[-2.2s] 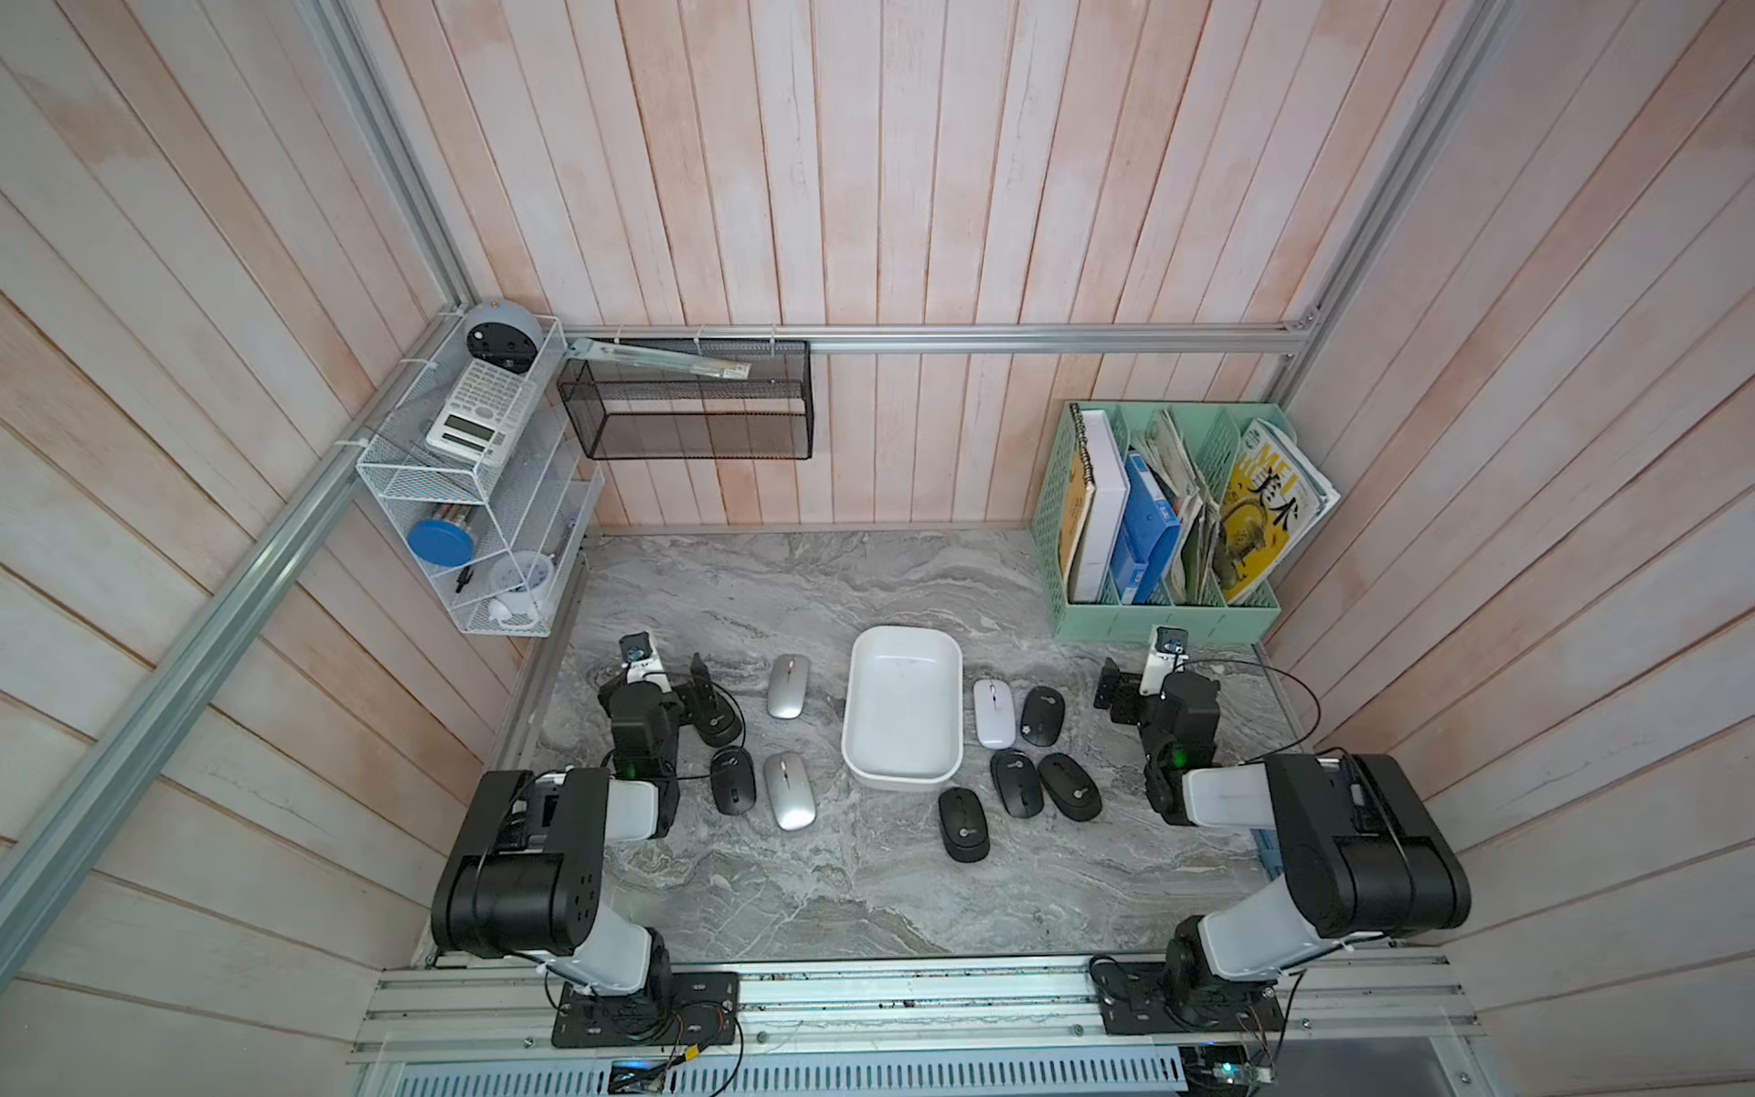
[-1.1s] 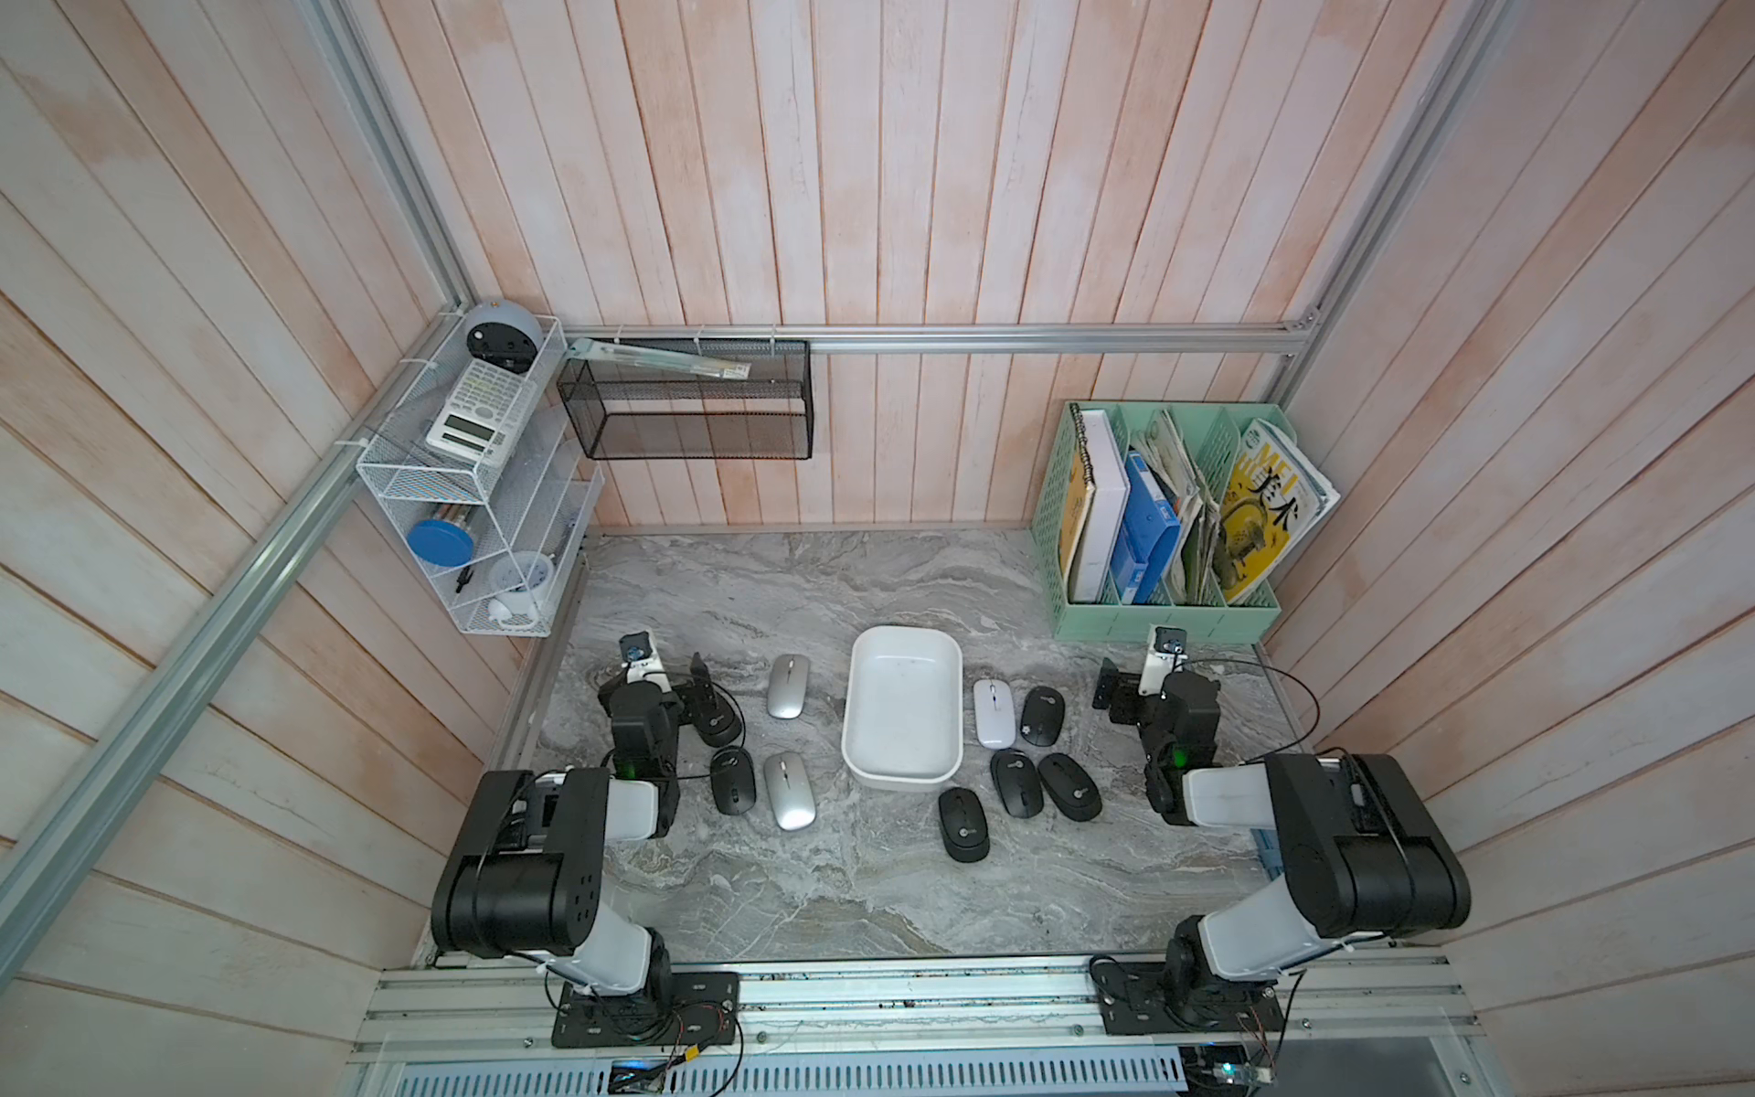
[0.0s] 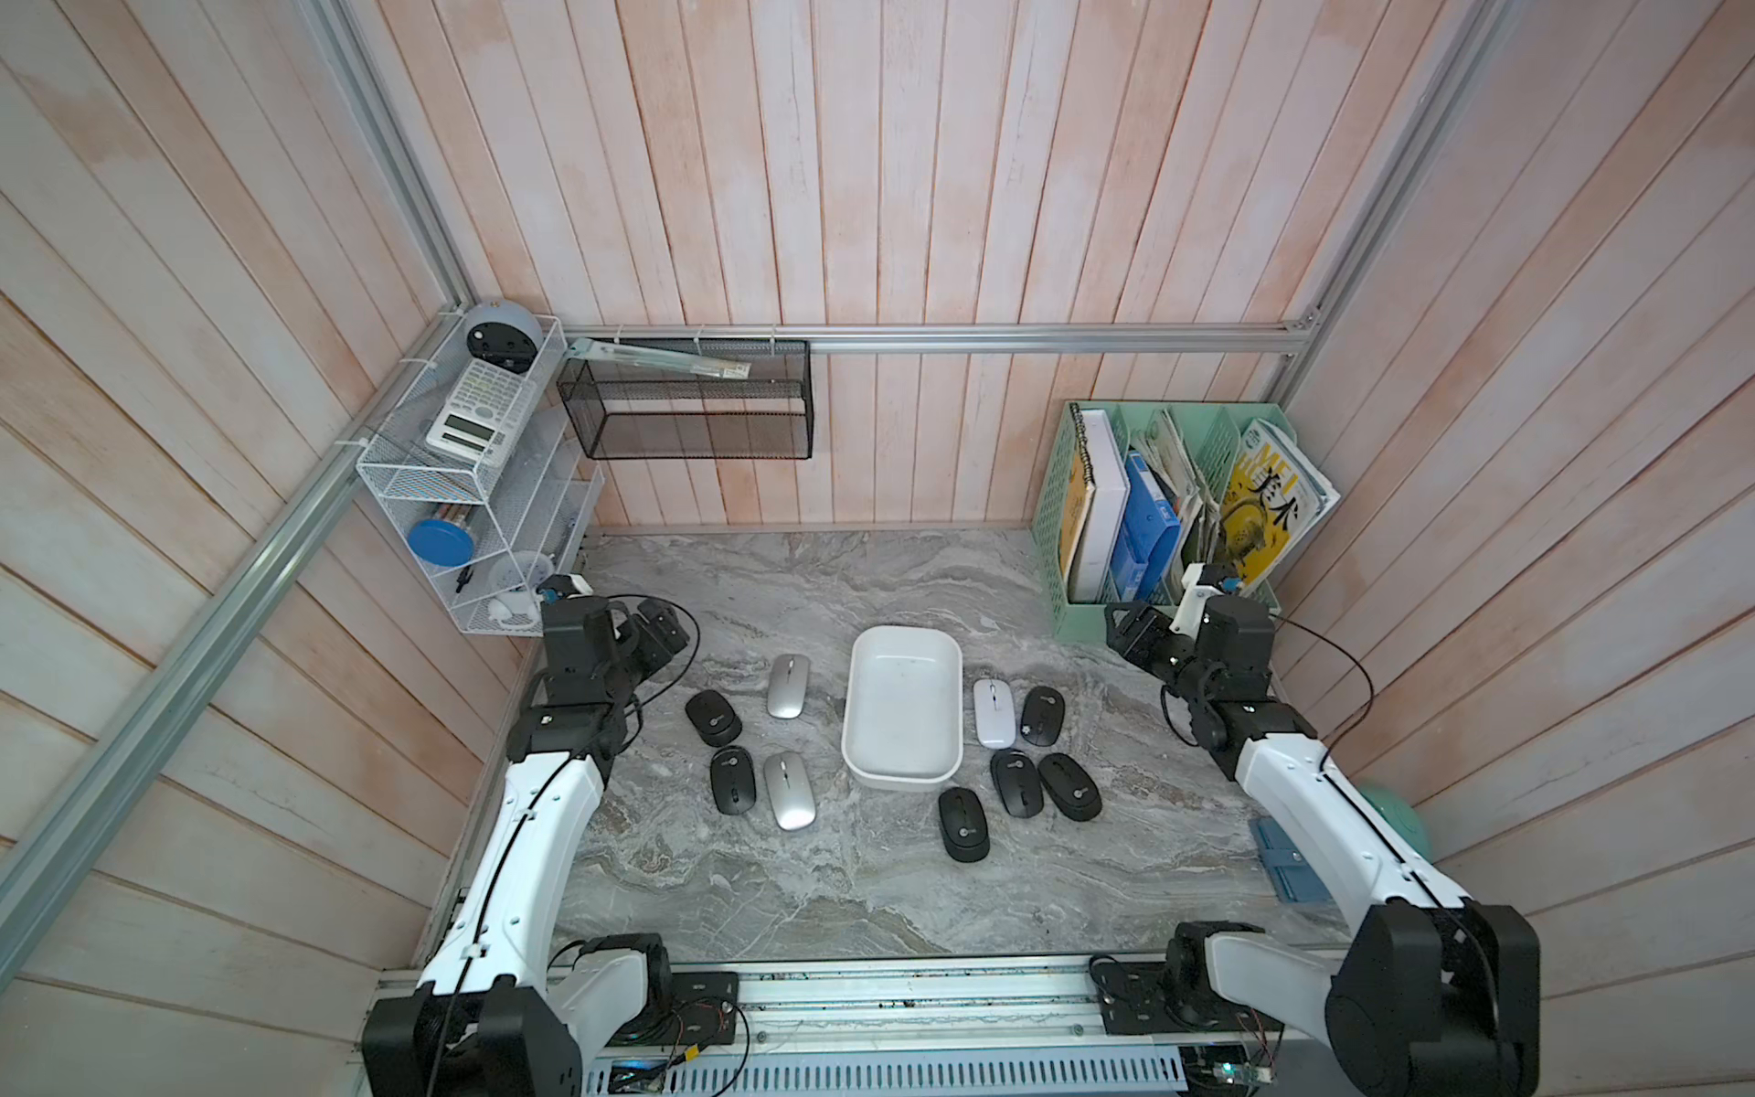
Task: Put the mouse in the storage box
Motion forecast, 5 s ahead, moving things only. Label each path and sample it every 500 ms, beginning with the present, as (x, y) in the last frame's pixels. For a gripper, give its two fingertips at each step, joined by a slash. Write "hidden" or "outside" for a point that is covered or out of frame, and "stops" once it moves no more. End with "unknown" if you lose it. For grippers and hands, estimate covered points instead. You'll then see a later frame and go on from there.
robot's left gripper: (617, 648)/(671, 608) (688, 648)/(689, 648) (673, 647)/(675, 647) (708, 690)/(743, 689) (747, 686)/(793, 684) (755, 677)/(803, 675) (760, 681)/(810, 679) (758, 680)/(808, 681) (767, 690)/(812, 687) (771, 692)/(808, 689) (764, 700)/(802, 697)
robot's right gripper: (1108, 607)/(1139, 626) (1100, 636)/(1116, 642) (1106, 632)/(1107, 633) (1021, 645)/(1064, 644) (1000, 682)/(1048, 679) (1007, 681)/(1063, 678) (1006, 676)/(1062, 674) (1007, 679)/(1064, 677) (1008, 679)/(1065, 678) (984, 686)/(1035, 688) (909, 687)/(950, 694)

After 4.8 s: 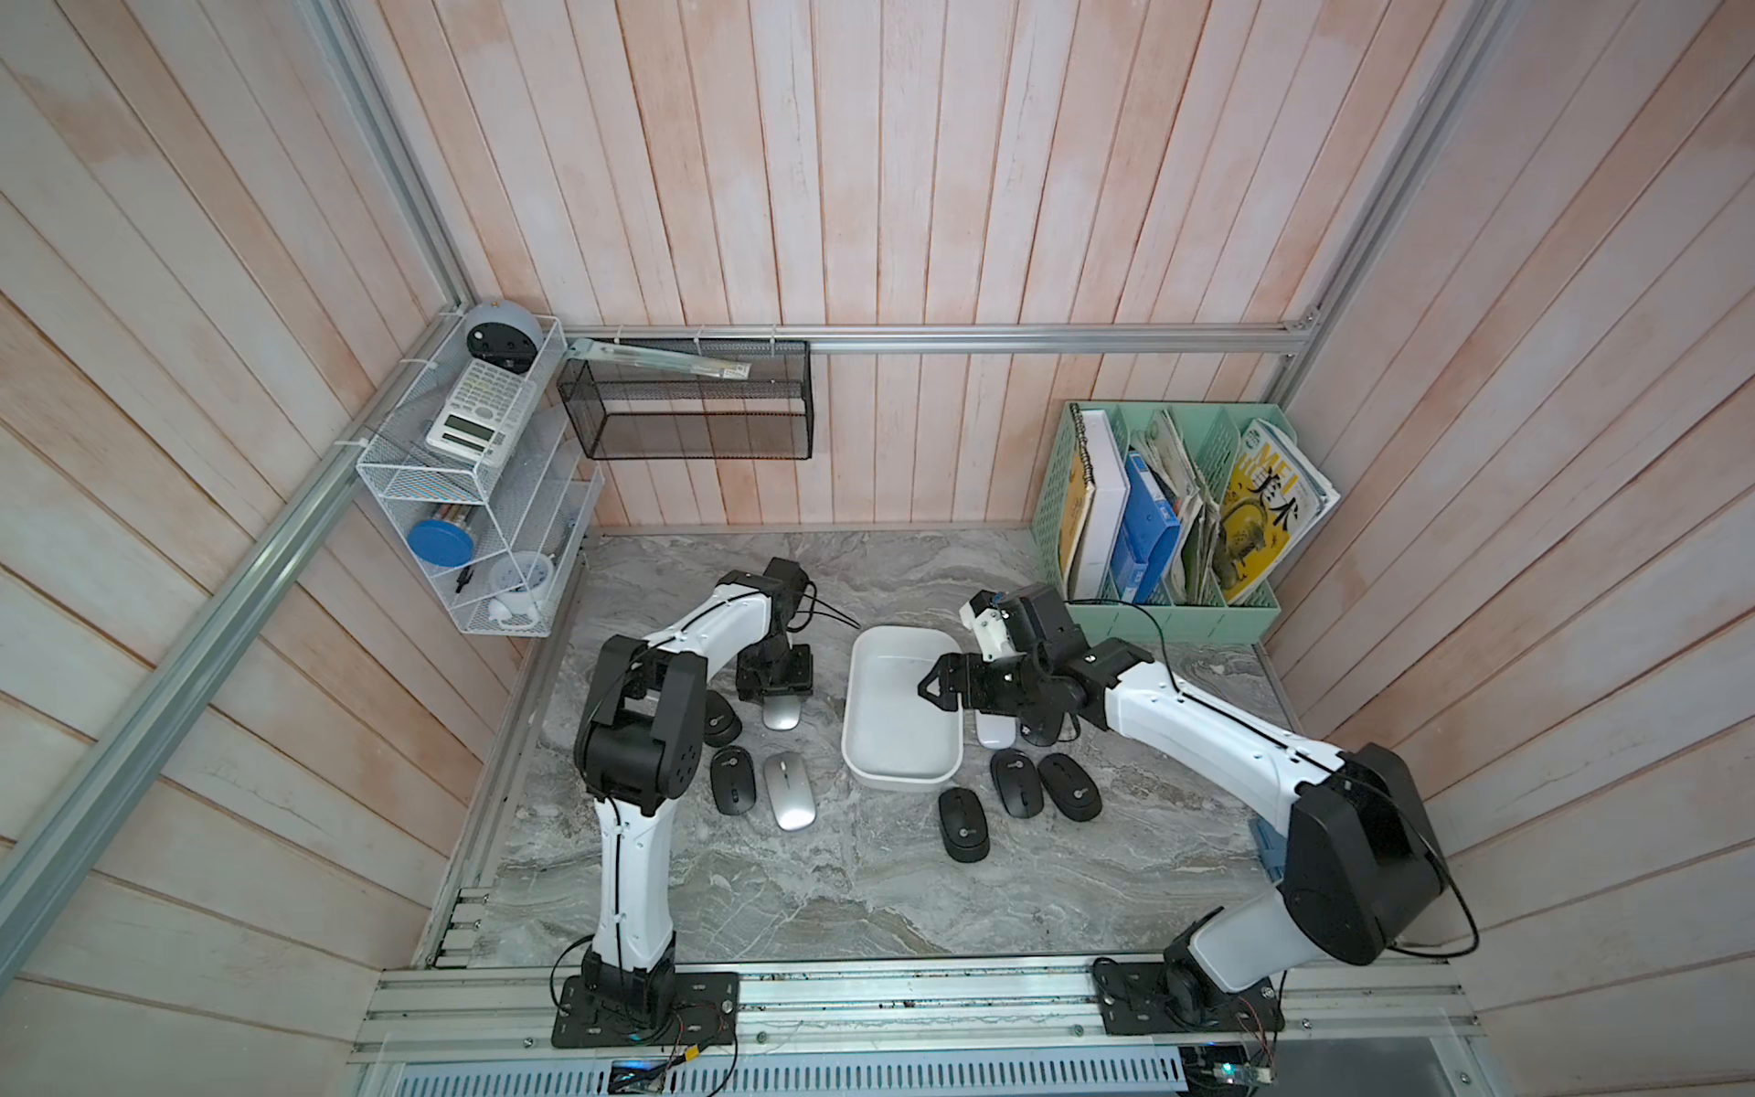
small silver mouse: (782, 697) (793, 675) (873, 676) (914, 685) stops
robot's left gripper: (766, 701)/(804, 698) (777, 679)/(816, 674) (871, 672)/(911, 668) (900, 688)/(939, 684) (899, 694)/(937, 691) (903, 688)/(941, 684) (912, 689)/(948, 683) (909, 691)/(952, 684) (907, 656)/(954, 648) (723, 697)/(769, 671) (692, 743)/(736, 716)
robot's right gripper: (920, 689)/(963, 695) (906, 681)/(946, 687) (953, 672)/(991, 683) (966, 695)/(1004, 706) (989, 712)/(1030, 722) (995, 717)/(1037, 727) (997, 721)/(1039, 731) (998, 724)/(1040, 734) (998, 720)/(1040, 729) (935, 703)/(979, 693) (900, 690)/(944, 681)

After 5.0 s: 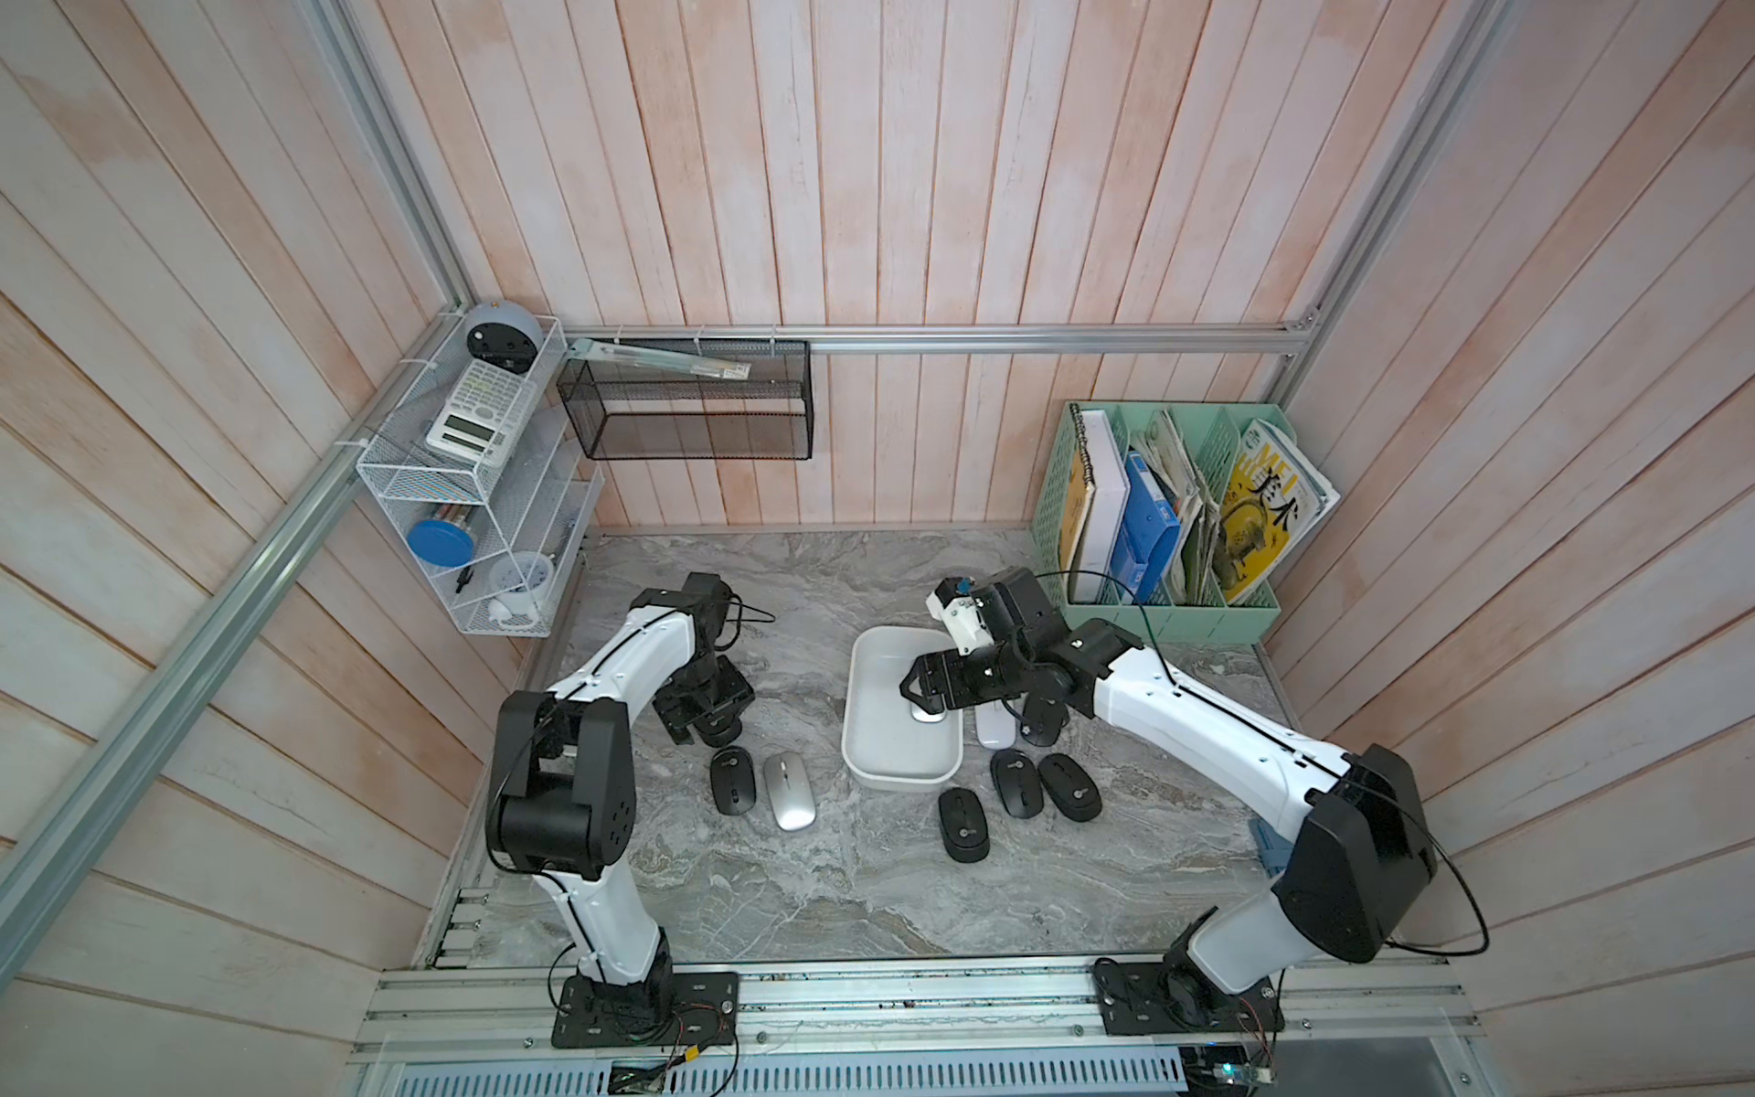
rounded black mouse: (713, 716) (713, 716) (713, 716) (713, 717) (713, 719) (723, 704) (774, 674) (853, 676) (884, 686) stops
robot's left gripper: (692, 740)/(736, 713) (698, 744)/(740, 715) (695, 742)/(738, 711) (700, 741)/(737, 714) (702, 740)/(736, 715) (701, 733)/(736, 708) (759, 688)/(799, 670) (842, 690)/(884, 682) (868, 698)/(909, 695) stops
robot's right gripper: (901, 690)/(945, 681) (892, 693)/(935, 684) (891, 695)/(935, 686) (868, 705)/(911, 697) (797, 707)/(835, 701) (794, 706)/(832, 700) (859, 681)/(898, 680) (964, 685)/(1006, 691) (971, 692)/(1013, 697) stops

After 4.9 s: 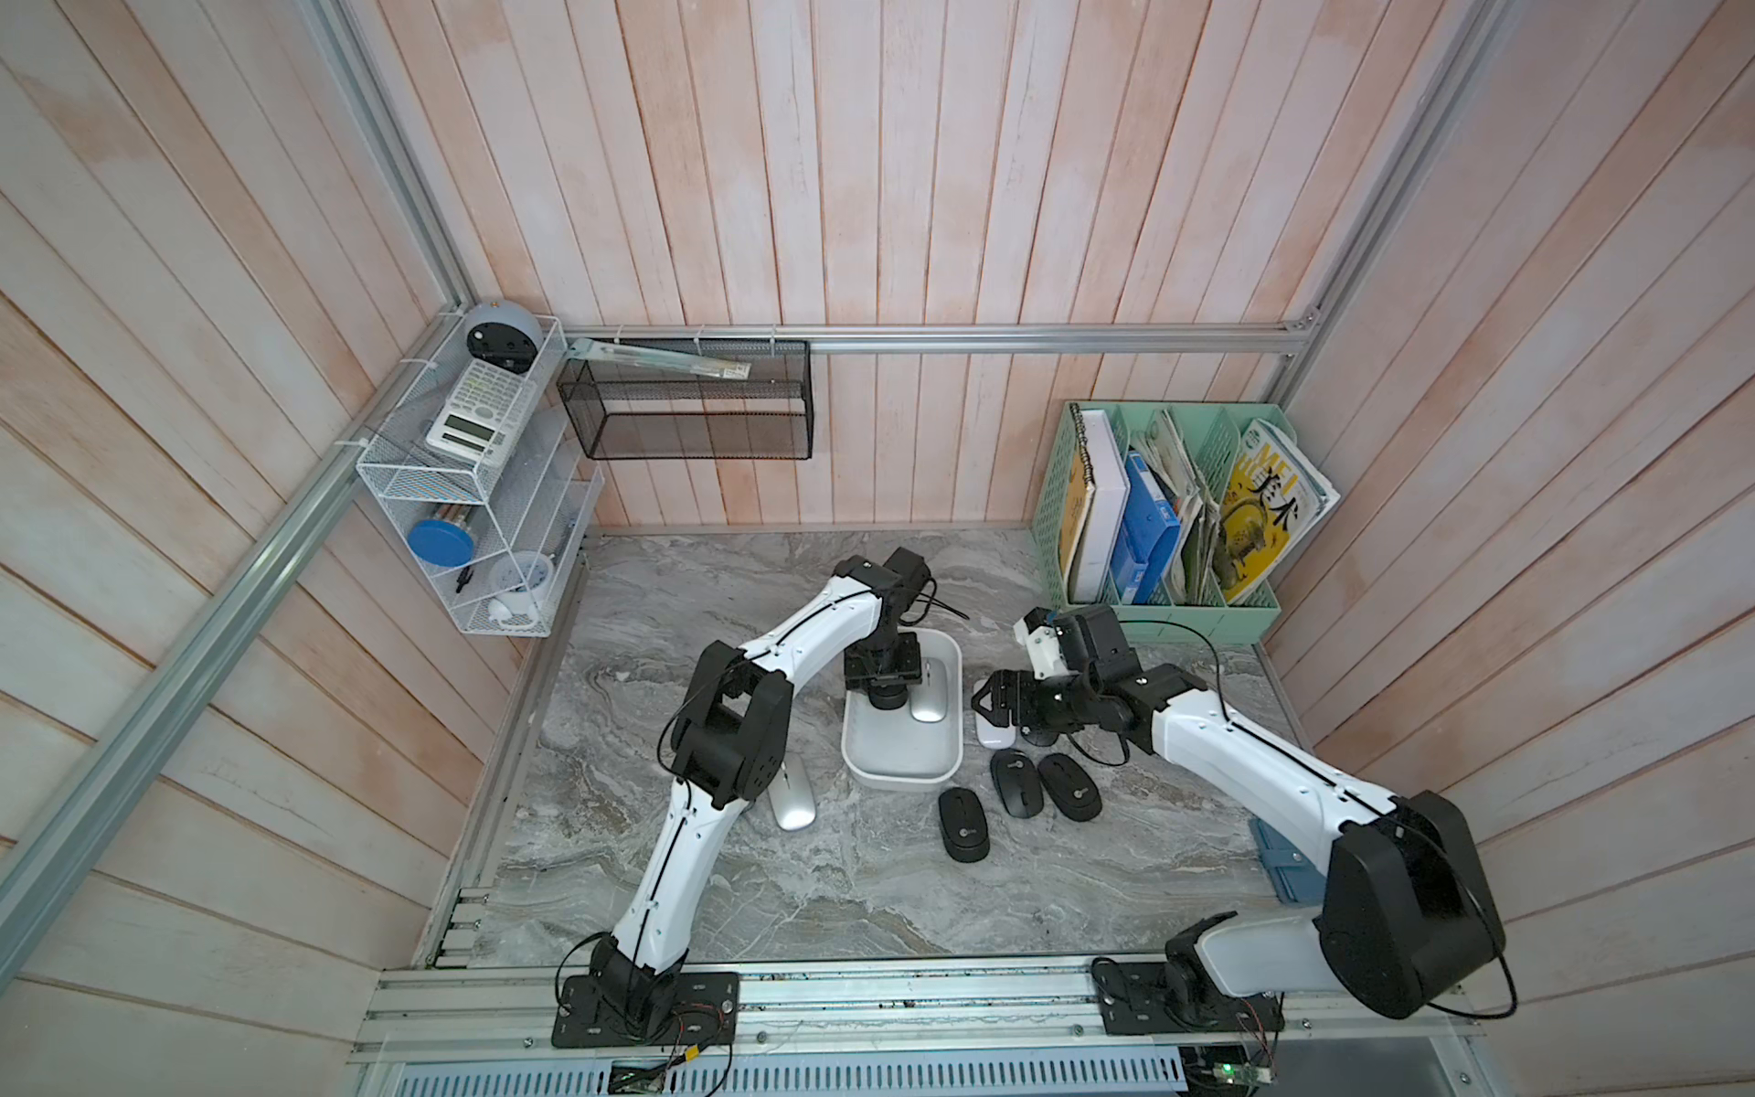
dark gray mouse: hidden hidden hidden hidden (732, 779) (732, 779) (732, 779) (731, 780) (730, 781) (729, 782) (727, 735)
robot's left gripper: (870, 691)/(910, 687) (874, 693)/(913, 688) (876, 694)/(918, 686) (870, 693)/(919, 683) (813, 694)/(874, 679) (686, 791)/(748, 767) (703, 789)/(765, 763) (698, 795)/(757, 767) (706, 796)/(753, 775) (710, 793)/(750, 774) (708, 744)/(750, 725)
robot's right gripper: (973, 703)/(1015, 709) (973, 703)/(1015, 709) (973, 703)/(1015, 709) (970, 705)/(1012, 710) (961, 708)/(1003, 712) (848, 742)/(886, 731) (839, 757)/(877, 747) (843, 757)/(882, 745) (844, 756)/(884, 744) (842, 758)/(882, 748) (859, 743)/(899, 734)

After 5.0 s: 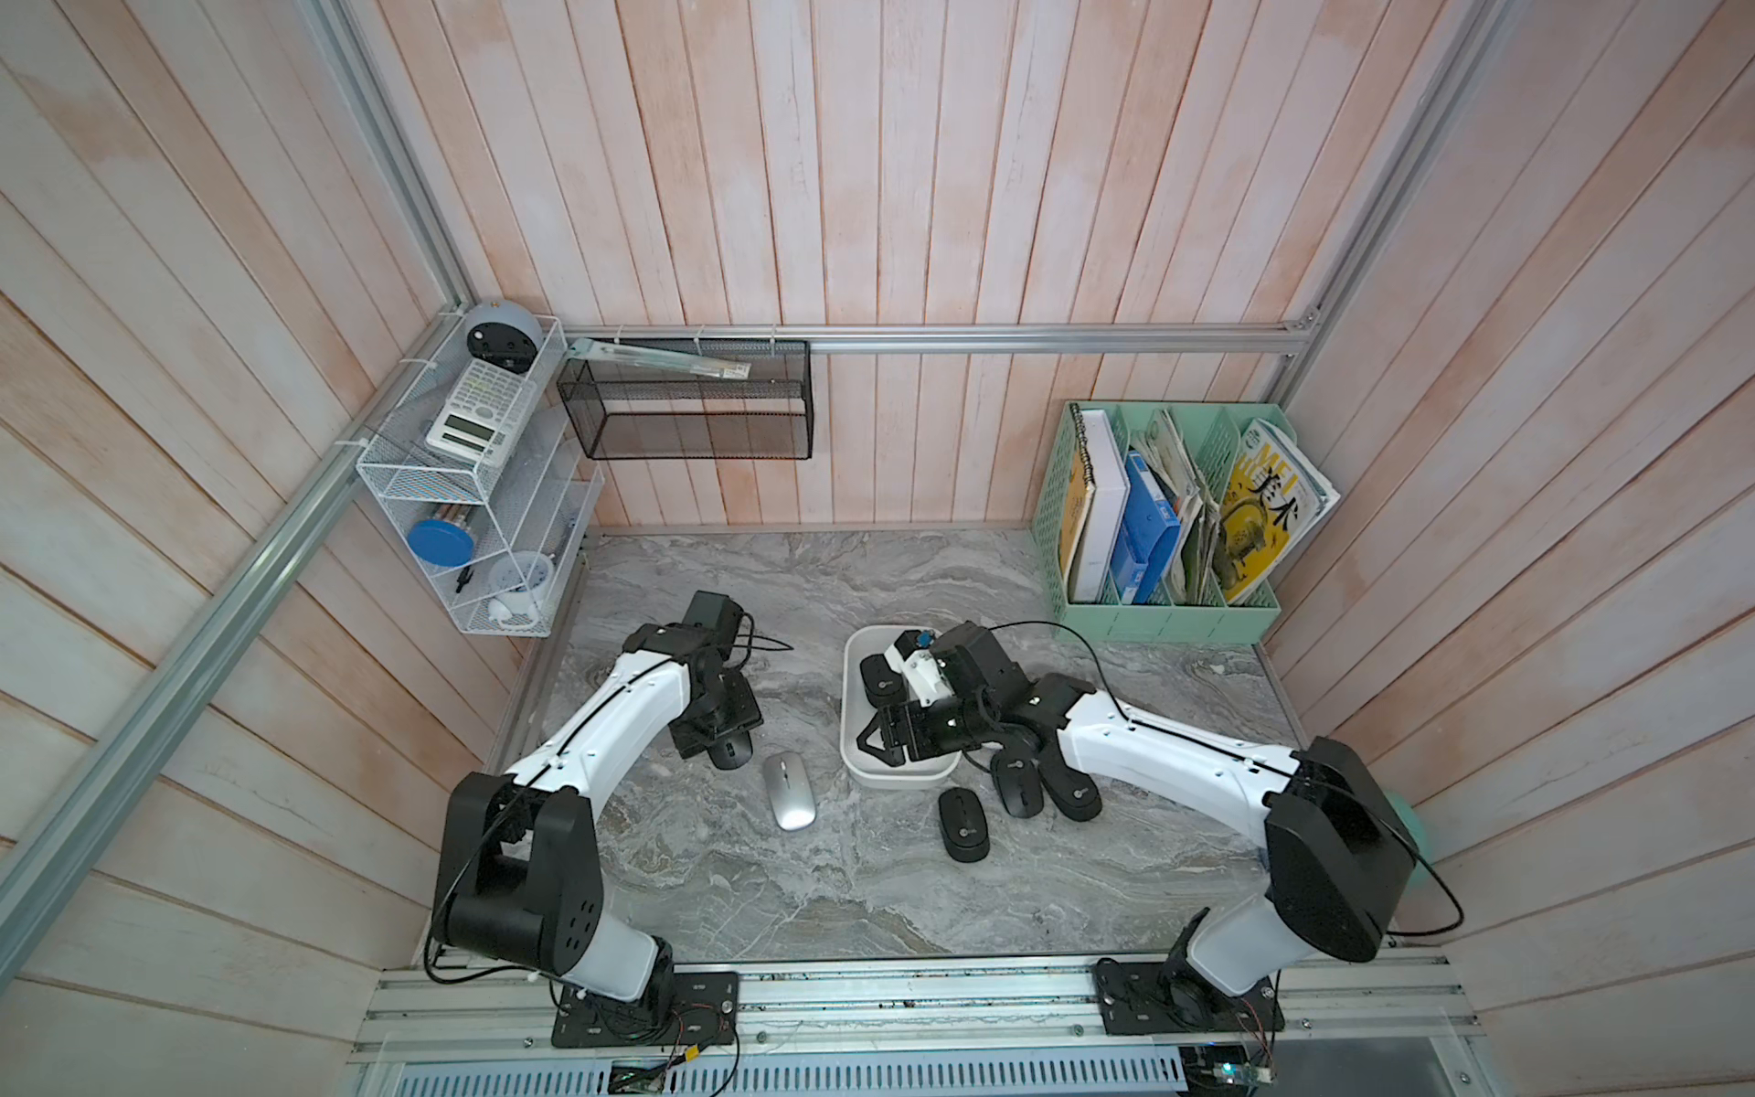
dark gray mouse: (727, 735) (842, 688) (905, 710) (911, 726) (920, 736) stops
robot's left gripper: (708, 744)/(750, 725) (825, 693)/(867, 680) (890, 715)/(931, 706) (903, 734)/(943, 724) (904, 740)/(944, 731) (905, 742)/(950, 731) (905, 723)/(956, 710) (771, 742)/(827, 719) (746, 794)/(807, 774) (764, 804)/(823, 784) (767, 810)/(810, 795)
robot's right gripper: (859, 743)/(899, 734) (933, 697)/(969, 706) (975, 693)/(1011, 704) (978, 701)/(1017, 712) (979, 705)/(1017, 716) (979, 706)/(1017, 716) (978, 707)/(1016, 717) (911, 732)/(952, 727) (897, 736)/(938, 730) (895, 736)/(936, 730) (864, 777)/(901, 768)

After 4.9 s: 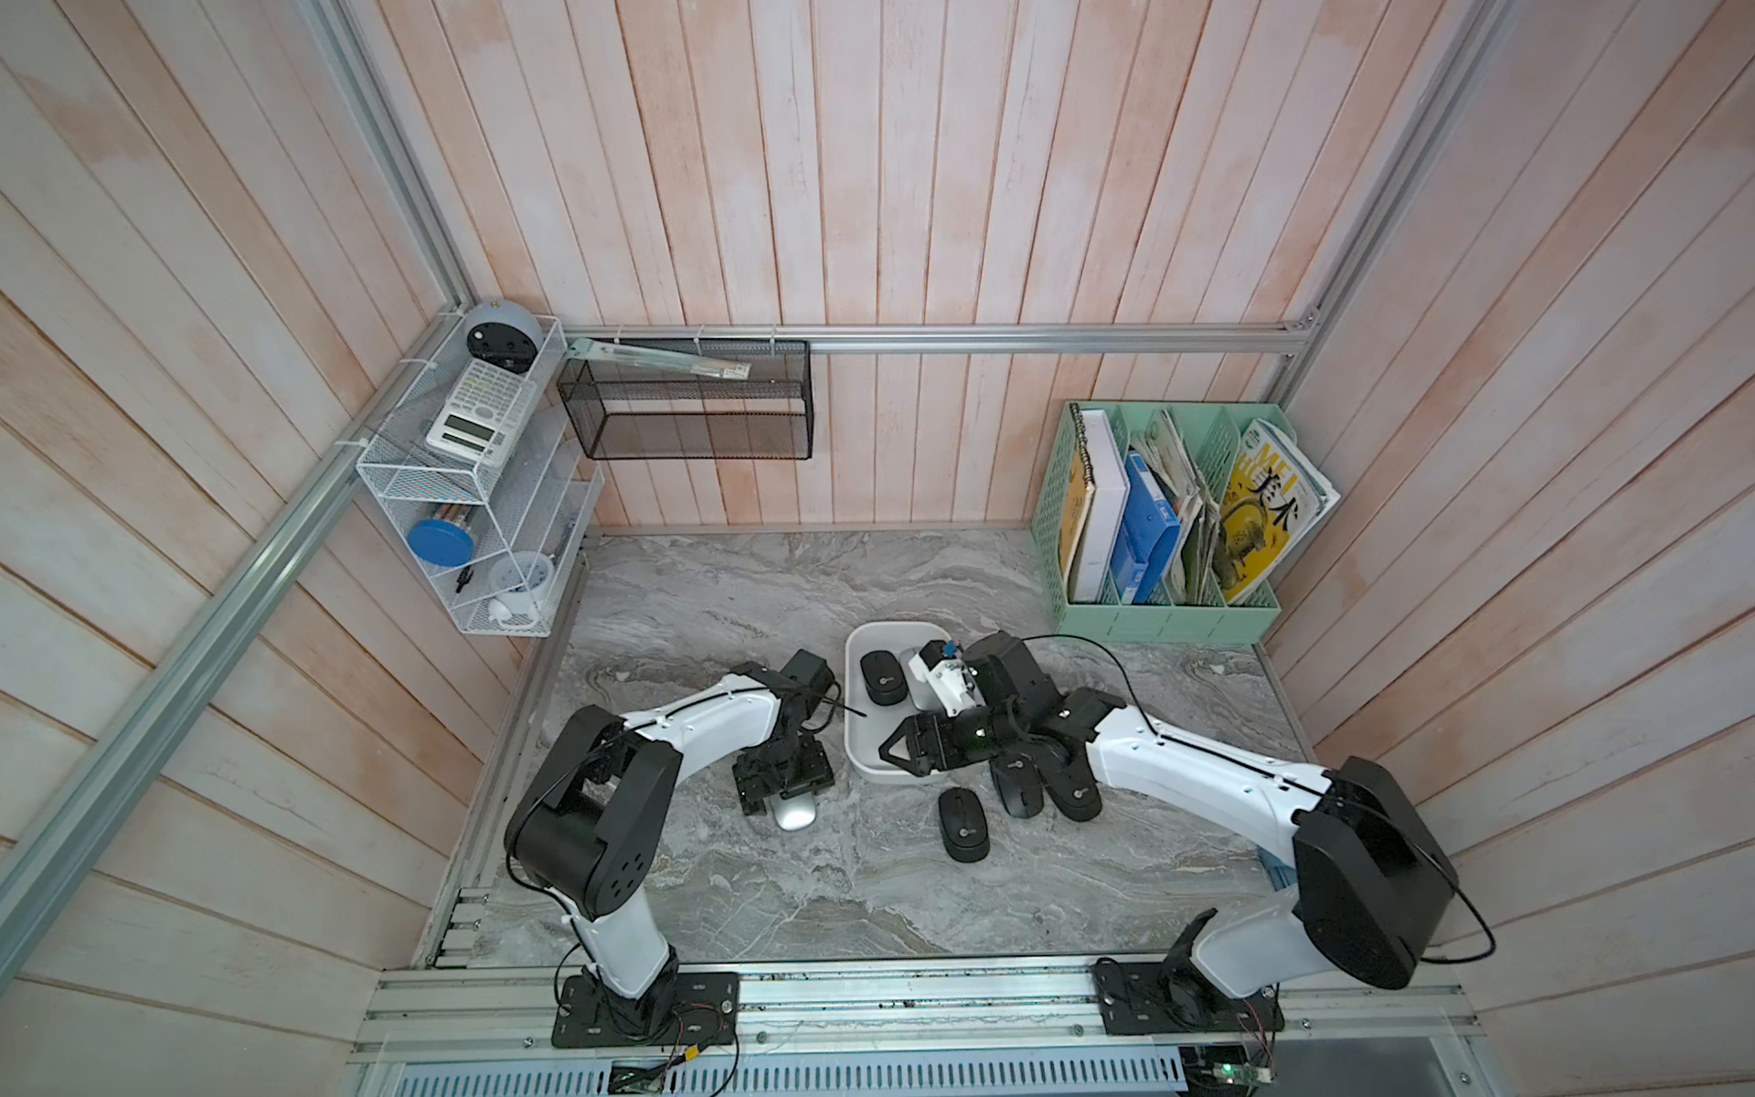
long silver mouse: (790, 790) (807, 754) (825, 717) (844, 691) (870, 701) (895, 712) (897, 719) (894, 732) (886, 735) stops
robot's left gripper: (766, 810)/(816, 792) (765, 811)/(805, 796) (773, 740)/(816, 727) (840, 691)/(883, 683) (874, 707)/(914, 702) (884, 723)/(923, 718) (882, 729)/(921, 724) (877, 734)/(923, 727) (859, 729)/(917, 720) (820, 717)/(883, 703) (795, 736)/(799, 734)
robot's right gripper: (880, 753)/(918, 745) (857, 772)/(895, 762) (871, 762)/(910, 753) (973, 706)/(1016, 710) (991, 723)/(1035, 729) (992, 726)/(1036, 734) (991, 729)/(1035, 736) (990, 730)/(1034, 738) (987, 726)/(1041, 735) (1018, 721)/(1043, 727) (1025, 757)/(1065, 761)

